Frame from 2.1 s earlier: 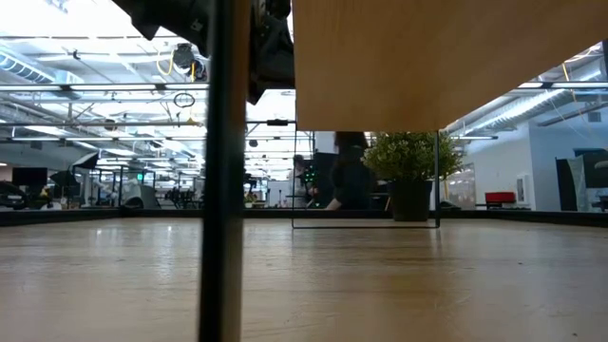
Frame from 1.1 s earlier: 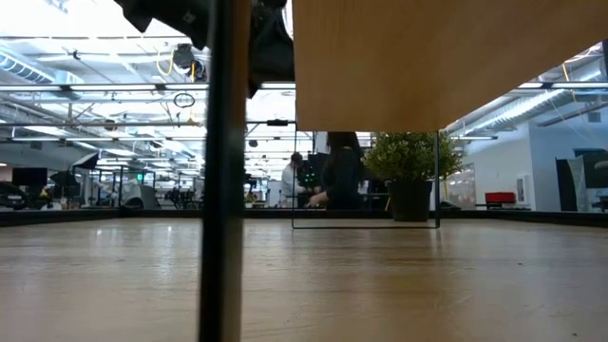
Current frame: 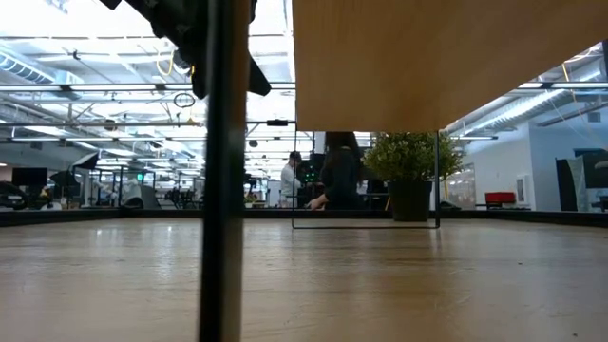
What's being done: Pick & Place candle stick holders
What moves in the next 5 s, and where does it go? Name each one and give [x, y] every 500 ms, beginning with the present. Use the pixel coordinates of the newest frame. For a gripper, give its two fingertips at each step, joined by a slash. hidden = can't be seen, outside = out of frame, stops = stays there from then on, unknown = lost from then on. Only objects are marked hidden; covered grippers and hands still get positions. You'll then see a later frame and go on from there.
robot's left gripper: [269, 89]/[269, 89] [256, 70]/[256, 70] [221, 24]/[221, 23] outside outside outside outside outside outside outside outside

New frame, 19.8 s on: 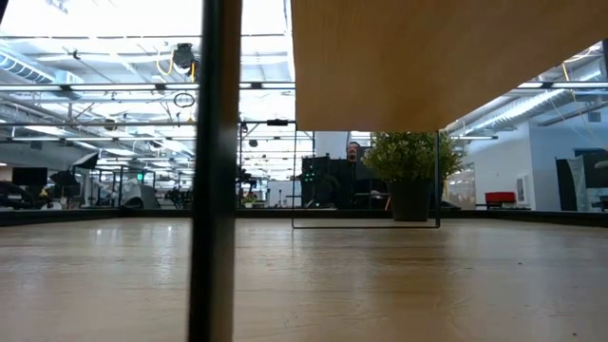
robot's right gripper: outside outside outside outside outside [577, 46]/[577, 49] outside outside outside outside outside

